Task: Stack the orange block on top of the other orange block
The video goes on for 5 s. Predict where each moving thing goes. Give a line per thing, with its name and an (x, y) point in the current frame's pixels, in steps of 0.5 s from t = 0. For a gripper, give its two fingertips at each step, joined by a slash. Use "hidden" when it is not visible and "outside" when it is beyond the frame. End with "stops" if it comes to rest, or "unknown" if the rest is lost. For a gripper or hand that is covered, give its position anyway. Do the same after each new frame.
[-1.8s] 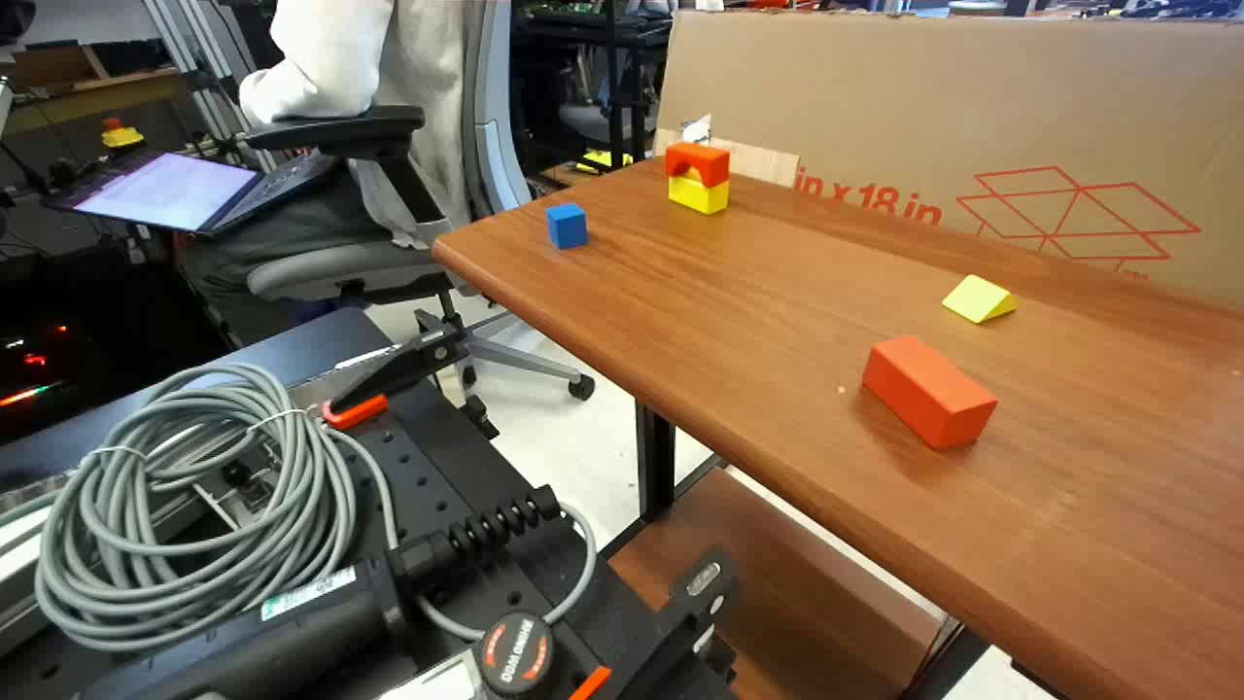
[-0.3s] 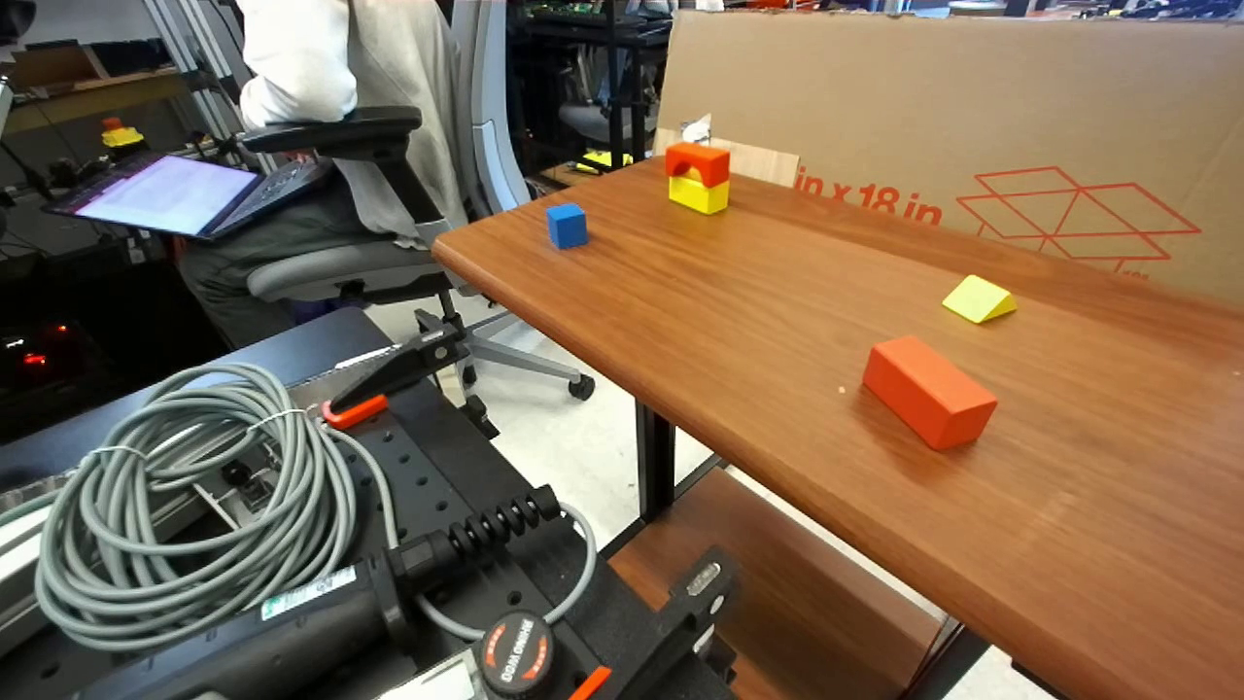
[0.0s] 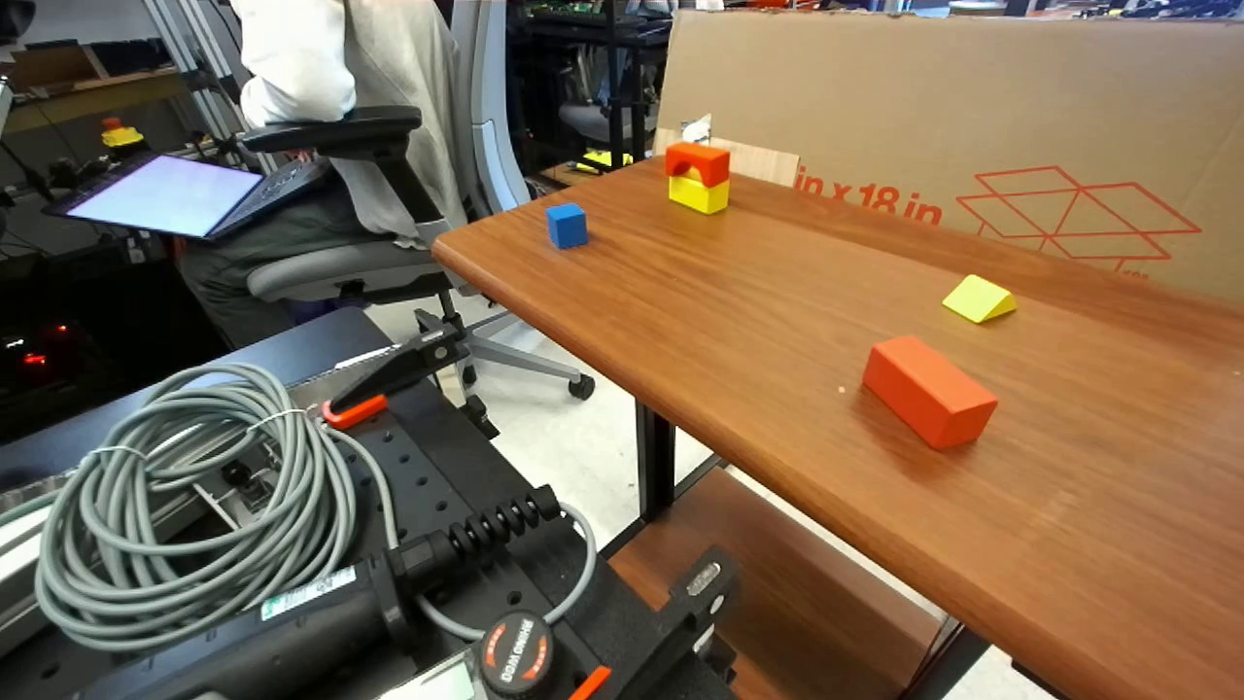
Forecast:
gripper: outside outside outside (989, 148)/(772, 111) (969, 313)/(780, 251) (998, 401)/(808, 318) (1052, 447)/(852, 351) (984, 402)/(836, 313) (1021, 403)/(866, 319) (1052, 419)/(891, 341) (1031, 440)/(876, 364)

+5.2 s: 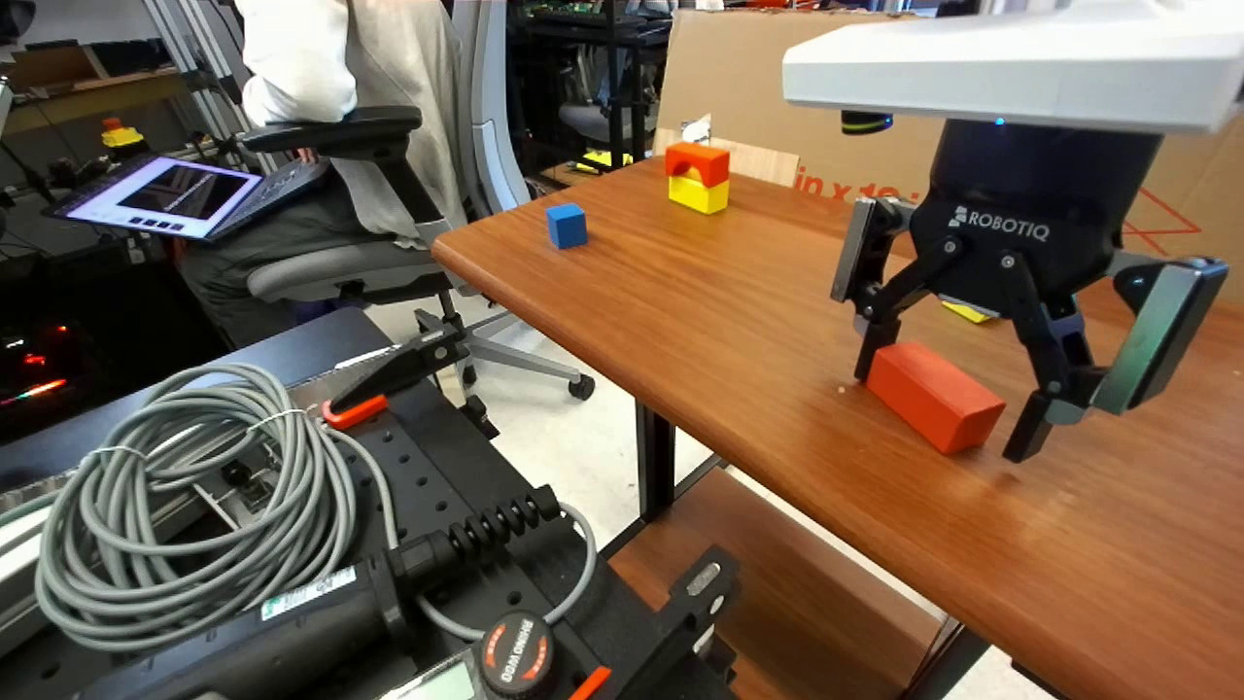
orange rectangular block: (935, 397) (957, 388) (966, 243) (855, 83) (795, 65) (739, 58) (698, 57) (699, 72) (702, 84) (696, 99) (698, 115)
gripper: (1008, 455)/(868, 382) (998, 440)/(892, 384) (1017, 281)/(907, 249) (905, 103)/(812, 96) (833, 18)/(752, 20) (767, 41)/(700, 37) (726, 77)/(667, 71) (735, 88)/(678, 83) (732, 99)/(678, 94) (727, 113)/(675, 108) (727, 130)/(675, 125)

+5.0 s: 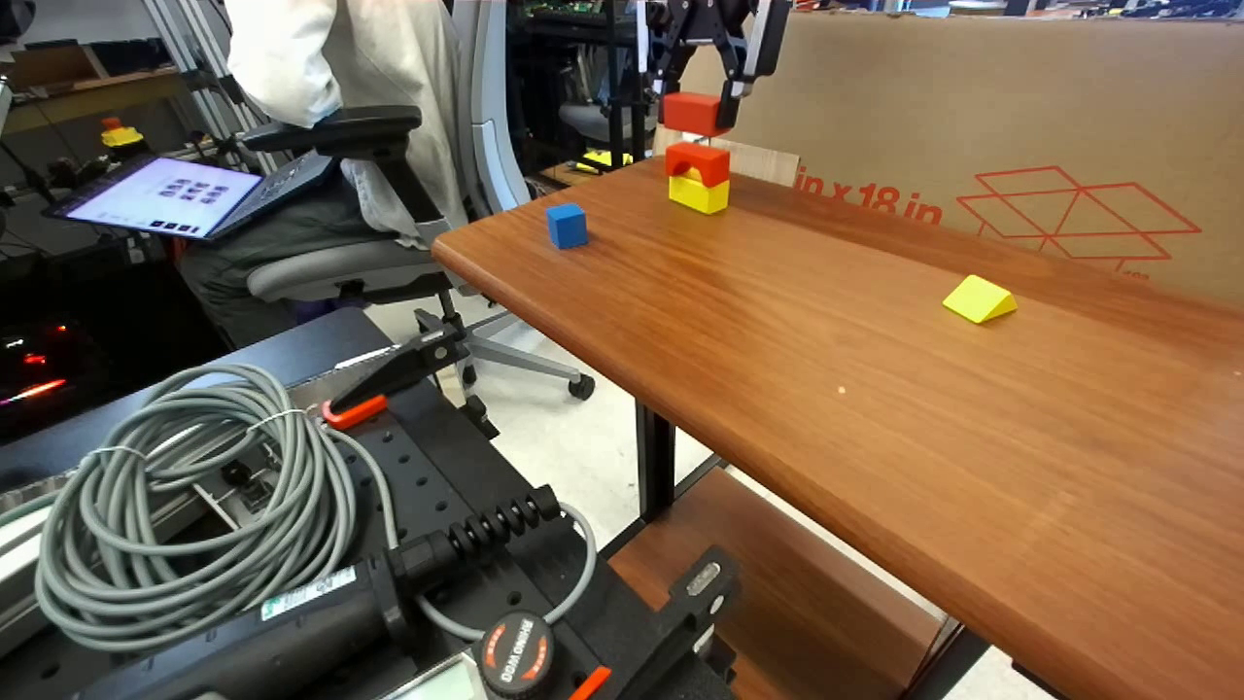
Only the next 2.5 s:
gripper: (727, 130)/(675, 125) (723, 136)/(673, 131) (728, 143)/(677, 138) (736, 142)/(673, 137) (777, 65)/(697, 70) outside

